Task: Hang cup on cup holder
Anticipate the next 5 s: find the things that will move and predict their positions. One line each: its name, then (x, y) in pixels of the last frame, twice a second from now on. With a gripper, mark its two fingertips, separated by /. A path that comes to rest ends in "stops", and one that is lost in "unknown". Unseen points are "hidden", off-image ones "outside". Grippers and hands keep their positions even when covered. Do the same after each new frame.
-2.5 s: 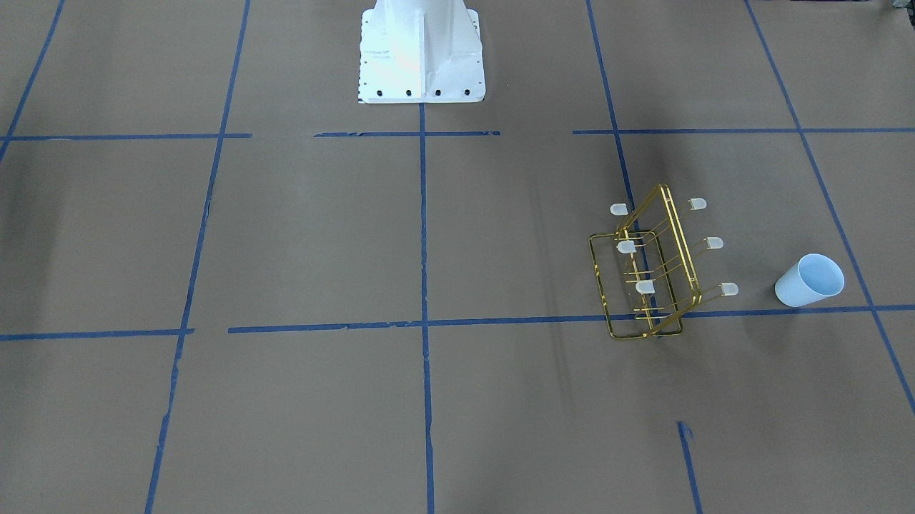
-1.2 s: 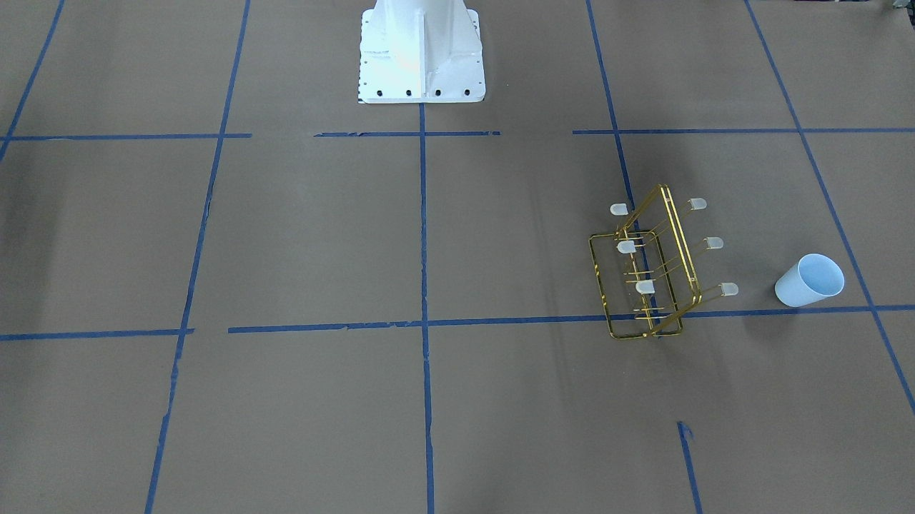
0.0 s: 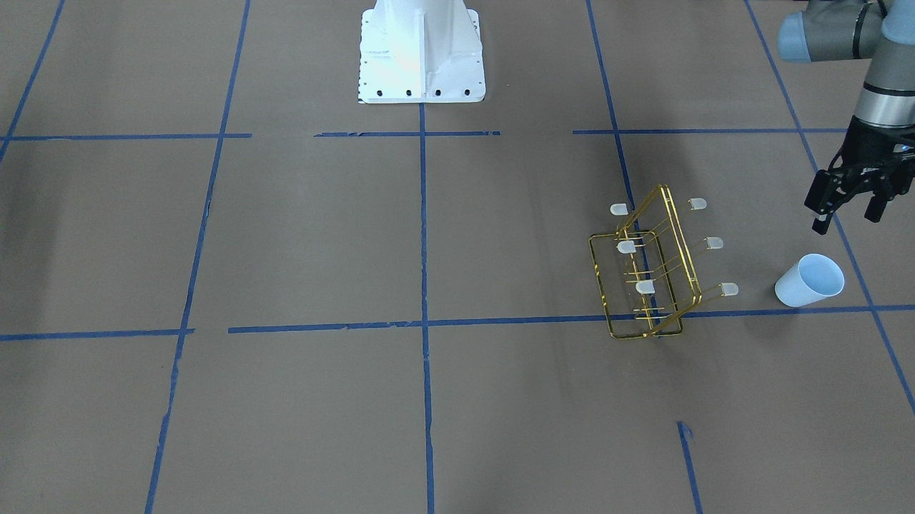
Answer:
light blue cup: (809, 281) (809, 281) (809, 281) (809, 281) (809, 281) (809, 281) (809, 281) (815, 279) (817, 278) (818, 278) (845, 270)
robot's left gripper: (870, 221)/(820, 232) (827, 225)/(787, 242) (820, 244)/(787, 264) (834, 256)/(802, 278) (835, 266)/(801, 289) (821, 269)/(787, 291) (817, 267)/(782, 289) (823, 267)/(788, 290) (824, 271)/(789, 294) (833, 276)/(797, 299) (837, 283)/(805, 305)

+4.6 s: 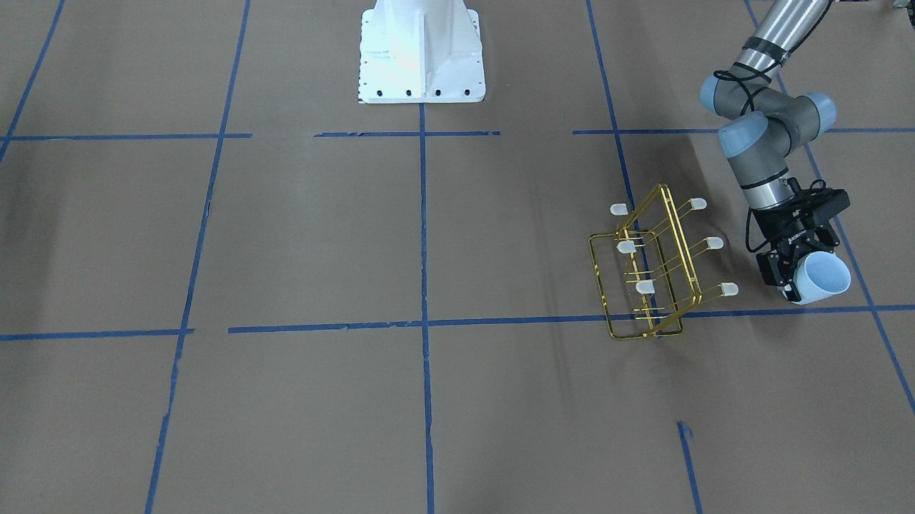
light blue cup: (818, 278) (849, 268) (881, 258) (894, 229) (889, 185) (877, 156) (866, 135) (849, 131) (818, 139) (788, 146) (765, 156)
robot's left gripper: (833, 276)/(798, 300) (839, 286)/(811, 306) (896, 285)/(865, 301) (914, 244)/(883, 250) (896, 203)/(885, 194) (859, 168)/(888, 149) (829, 152)/(879, 138) (810, 142)/(866, 133) (793, 139)/(853, 135) (764, 150)/(820, 152) (729, 164)/(778, 167)

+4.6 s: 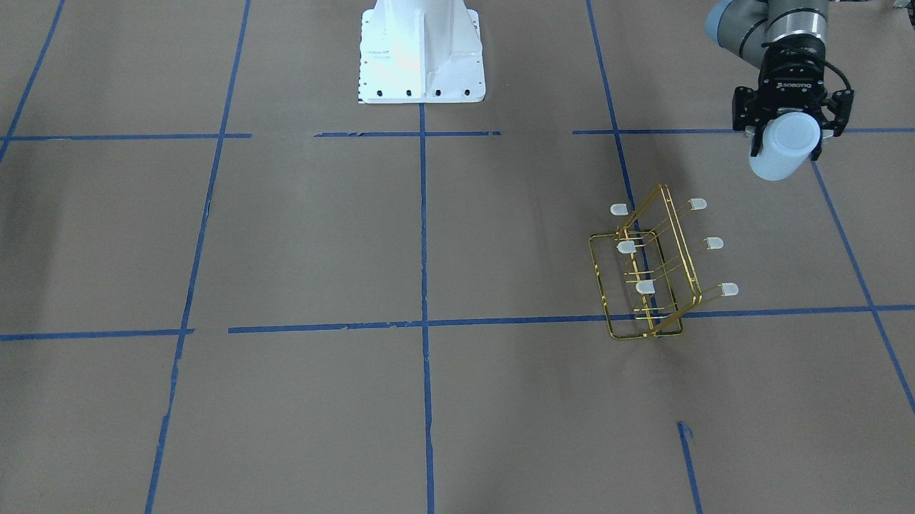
light blue cup: (783, 147) (762, 157) (741, 168) (731, 176) (721, 184) (712, 191) (705, 196) (696, 207) (687, 218) stops
robot's left gripper: (756, 153)/(810, 156) (730, 164)/(779, 167) (722, 175)/(769, 177) (704, 184)/(750, 186) (696, 193)/(741, 195) (693, 199)/(737, 201) (687, 202)/(731, 204) (678, 197)/(739, 199) (684, 182)/(748, 185) (700, 168)/(772, 162) (741, 170)/(808, 147)

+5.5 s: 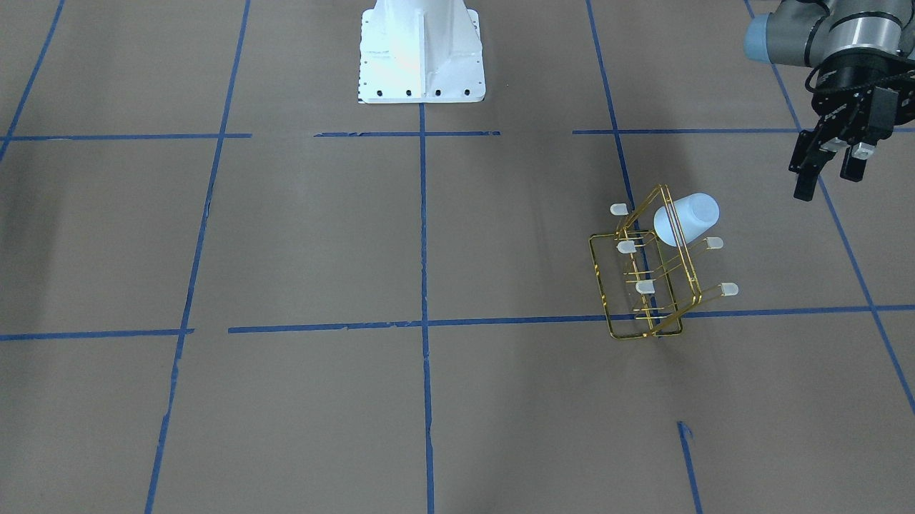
robot's left gripper: (805, 199)/(847, 180) (897, 204)/(907, 196) outside outside outside outside outside outside outside stops

